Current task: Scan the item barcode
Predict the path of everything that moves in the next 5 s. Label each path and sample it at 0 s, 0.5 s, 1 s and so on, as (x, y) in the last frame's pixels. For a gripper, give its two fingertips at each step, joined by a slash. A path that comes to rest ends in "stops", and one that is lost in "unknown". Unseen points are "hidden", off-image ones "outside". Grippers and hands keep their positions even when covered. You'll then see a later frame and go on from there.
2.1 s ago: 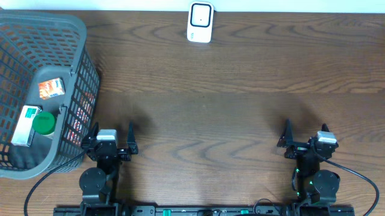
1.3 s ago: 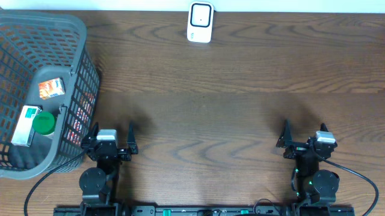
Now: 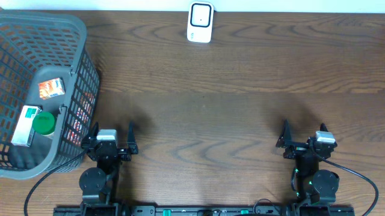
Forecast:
robot's left gripper: (100, 123)/(130, 123) (116, 121)/(145, 128) (127, 110)/(155, 123) (110, 73)/(143, 80) (22, 99)/(40, 71) (16, 127)/(25, 99) (34, 139)/(43, 113) (34, 138)/(43, 112) (35, 136)/(43, 110) (31, 133)/(39, 106) (33, 131)/(42, 105)

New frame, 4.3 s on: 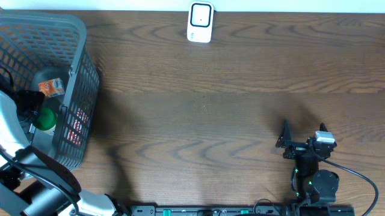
small jar with green lid: (46, 121) (46, 122) (46, 123) (46, 124) (37, 107) (56, 60) (113, 63) (148, 86) (169, 100) stops
robot's left gripper: (32, 134)/(39, 106) (30, 132)/(38, 105) (41, 135)/(51, 110) (46, 133)/(52, 118) (42, 123)/(48, 106) (26, 69)/(31, 48) (136, 70)/(150, 54) (162, 100)/(171, 87) (165, 112)/(175, 91) (143, 67)/(158, 37) outside/(2, 53)

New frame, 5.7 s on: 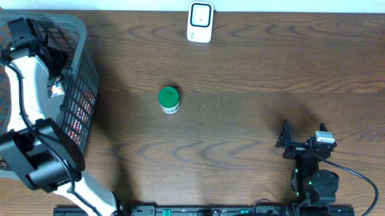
small orange packet: (52, 88) hidden (52, 88) (51, 90) (30, 75) (103, 58) hidden hidden hidden (214, 106) (214, 106)
robot's left gripper: (48, 89)/(58, 64) (62, 101)/(68, 78) (52, 103)/(56, 78) (49, 100)/(52, 87) (38, 94)/(40, 80) (86, 44)/(92, 26) (201, 86)/(213, 74) (209, 113)/(214, 99) (205, 94)/(218, 70) (37, 58)/(56, 18) (16, 101)/(35, 67)

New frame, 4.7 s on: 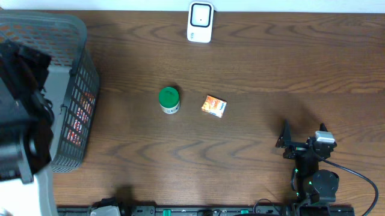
red candy bar: (80, 118) (80, 118) (80, 118) (80, 119) (76, 122) (67, 122) (37, 52) (166, 38) (235, 84) (244, 101) (244, 103)
robot's left gripper: (4, 95)/(20, 53) (29, 99)/(50, 72) (44, 112)/(68, 91) (60, 124)/(84, 106) (67, 132)/(86, 120) (69, 127)/(70, 127) (35, 58)/(36, 57) (183, 37)/(185, 37) (241, 95)/(242, 95) (233, 99)/(253, 104) (109, 6)/(149, 5)

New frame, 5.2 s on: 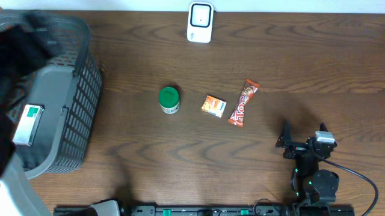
white and green box: (28, 125) (28, 125) hidden hidden hidden hidden hidden (41, 116) (54, 99) stops
robot's left gripper: (7, 38)/(52, 16) (12, 99)/(21, 82) (24, 132)/(25, 131) (10, 131)/(11, 130) (15, 128)/(15, 127) (14, 127)/(14, 125) (18, 133)/(18, 132) (34, 124)/(35, 123) (52, 105)/(57, 96) (55, 102)/(60, 93) (66, 110)/(67, 109)

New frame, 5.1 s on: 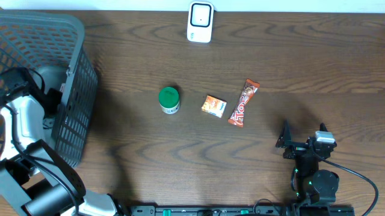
robot's left gripper: (69, 110)/(70, 109) (77, 118)/(77, 117) (55, 125)/(55, 124) (42, 113)/(44, 106) (32, 114)/(37, 90) (46, 105)/(44, 80) (62, 106)/(60, 83) (63, 103)/(62, 81) (64, 104)/(64, 83) (69, 110)/(71, 90) (68, 105)/(70, 97)

